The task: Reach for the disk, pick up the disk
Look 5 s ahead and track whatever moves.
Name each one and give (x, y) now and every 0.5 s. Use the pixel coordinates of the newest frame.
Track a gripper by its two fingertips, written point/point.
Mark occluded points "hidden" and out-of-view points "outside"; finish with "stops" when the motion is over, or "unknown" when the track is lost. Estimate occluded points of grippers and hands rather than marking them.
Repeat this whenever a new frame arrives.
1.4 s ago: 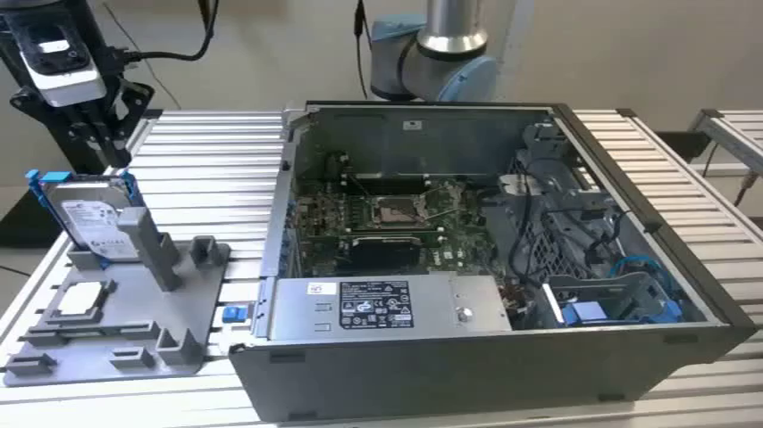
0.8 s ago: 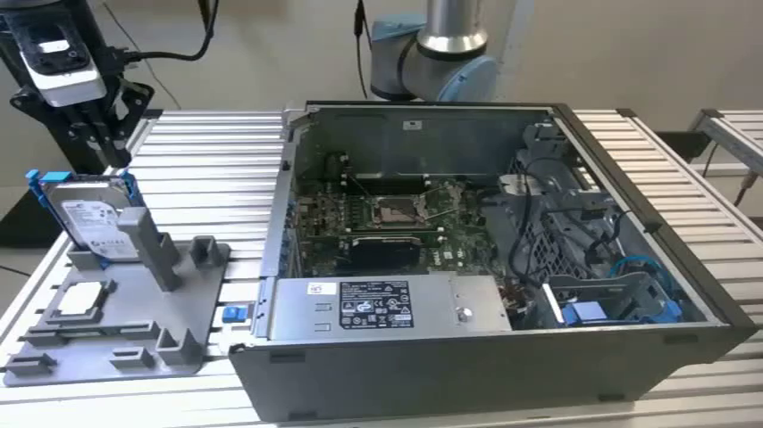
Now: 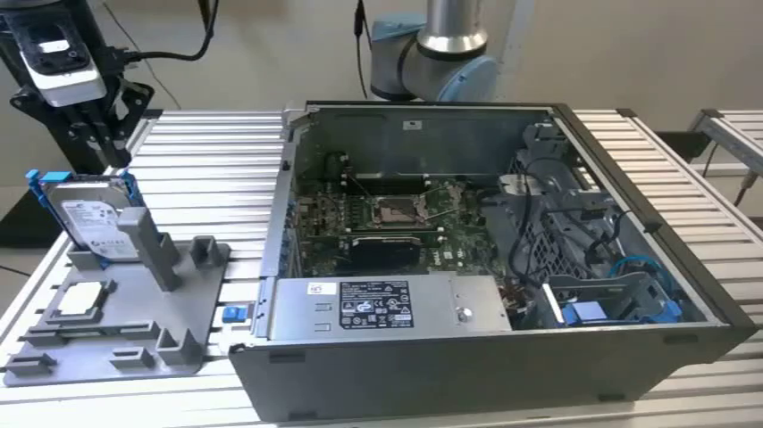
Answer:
gripper: (127, 160)/(127, 160) (114, 155)/(114, 155) (95, 155)/(95, 155) (77, 155)/(77, 155) (69, 155)/(69, 155) (64, 156)/(64, 156) stops

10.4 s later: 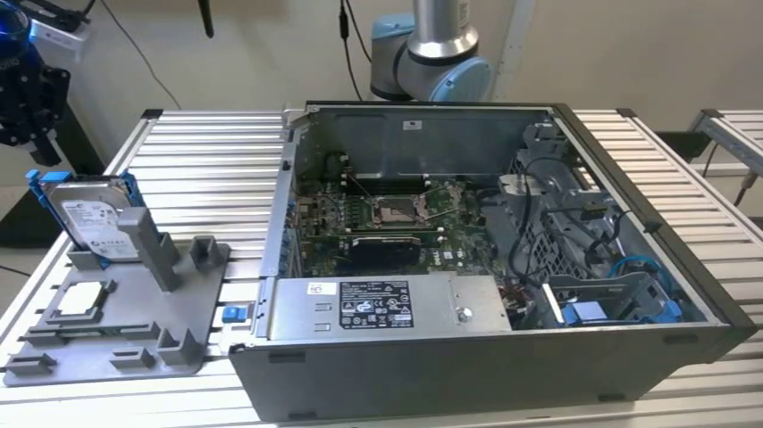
gripper: (55, 161)/(55, 161) (55, 161)/(55, 161) (56, 162)/(56, 162) (57, 164)/(57, 164) (58, 164)/(58, 164) (74, 134)/(27, 177) (74, 135)/(27, 177) (74, 141)/(29, 183) (77, 147)/(34, 189) (79, 152)/(40, 195) (80, 158)/(45, 201)

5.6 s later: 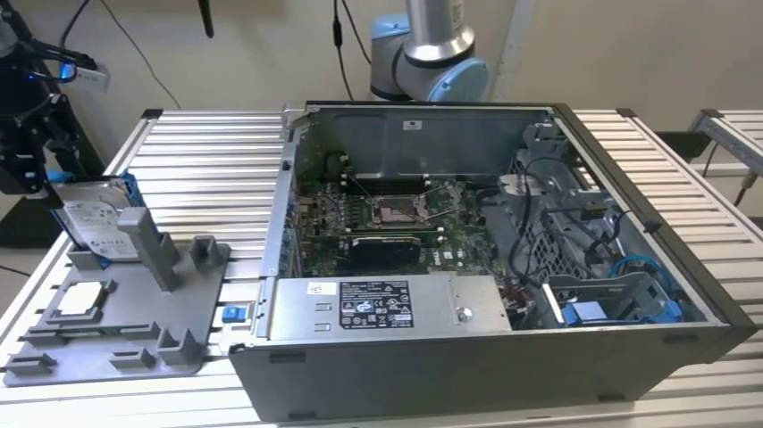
gripper: (83, 165)/(50, 208) (86, 170)/(55, 214) (90, 176)/(60, 220) (93, 182)/(64, 225) (96, 186)/(68, 230) (92, 199)/(77, 223) (88, 214)/(88, 214) stops

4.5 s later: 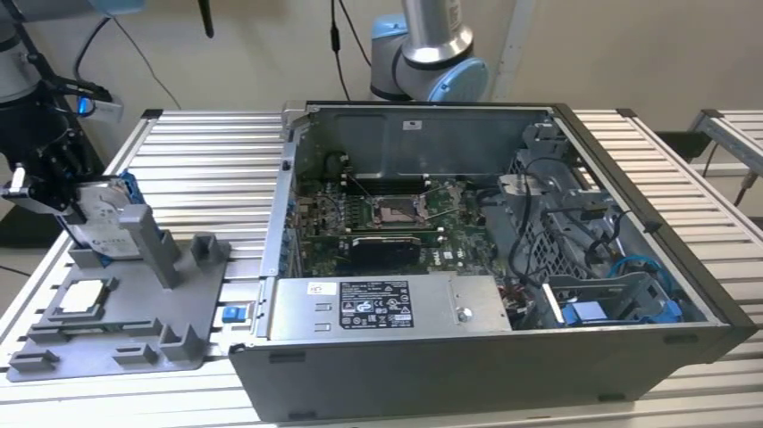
hard disk in blue caddy: (98, 216) (98, 216) (98, 216) (98, 216) (96, 211) (94, 206) (88, 192) (85, 184) (81, 177) (78, 170) (75, 162)
gripper: (88, 214)/(88, 214) (88, 214)/(88, 214) (88, 214)/(88, 214) (88, 214)/(88, 214) (85, 211)/(85, 211) (78, 200)/(78, 200) (71, 190)/(71, 190) (65, 181)/(65, 181) (59, 172)/(59, 172) (53, 164)/(53, 164) (48, 156)/(48, 156)

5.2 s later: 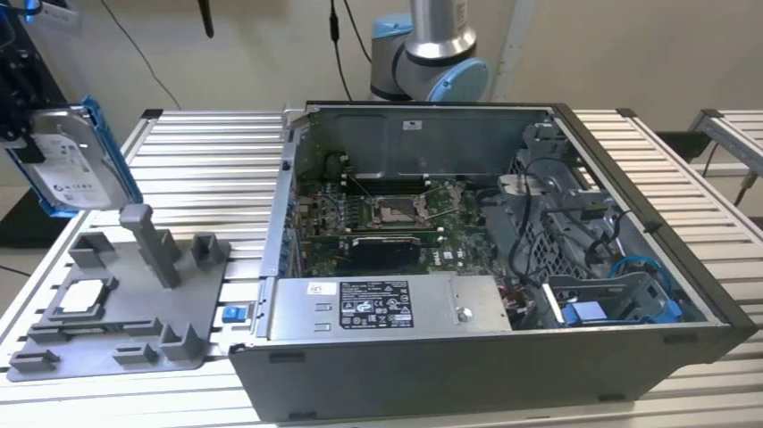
hard disk in blue caddy: (74, 159) (70, 152) (65, 142) (60, 132) (54, 122) (49, 112) (43, 100) (36, 86) (31, 77) (27, 68) (21, 60)
gripper: (46, 153)/(46, 153) (42, 146)/(42, 146) (35, 137)/(35, 137) (29, 127)/(29, 127) (22, 117)/(22, 117) (15, 106)/(15, 106) (7, 95)/(7, 95) outside outside outside outside

